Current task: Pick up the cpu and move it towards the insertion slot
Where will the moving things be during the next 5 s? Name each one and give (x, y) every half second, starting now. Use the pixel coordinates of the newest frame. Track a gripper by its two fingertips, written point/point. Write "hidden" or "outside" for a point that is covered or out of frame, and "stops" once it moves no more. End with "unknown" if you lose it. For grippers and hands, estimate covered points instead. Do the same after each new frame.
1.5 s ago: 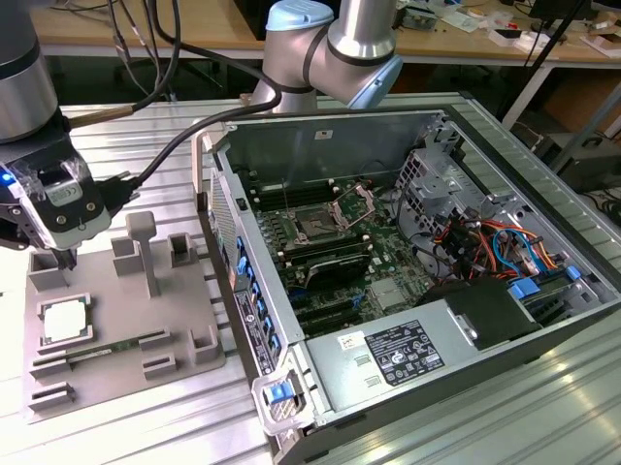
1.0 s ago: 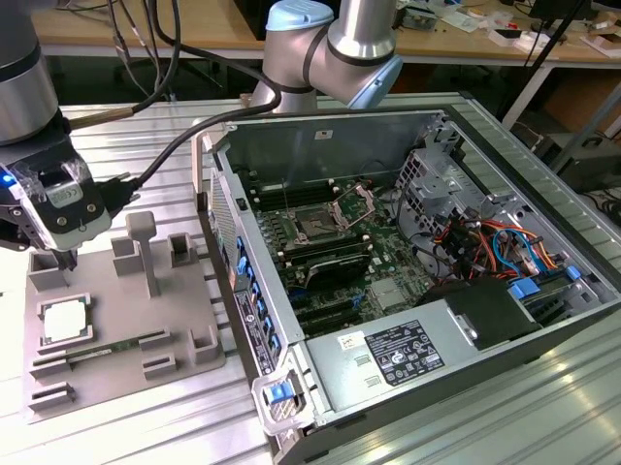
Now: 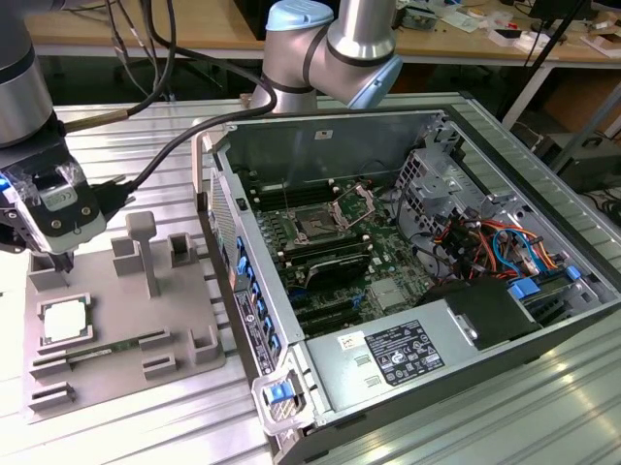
gripper: (68, 263)/(67, 263) (65, 264)/(65, 264) (62, 265)/(61, 265) (58, 266)/(58, 266) (55, 267)/(55, 267) (54, 268)/(54, 268) (55, 269)/(54, 269) (56, 273)/(56, 274) stops

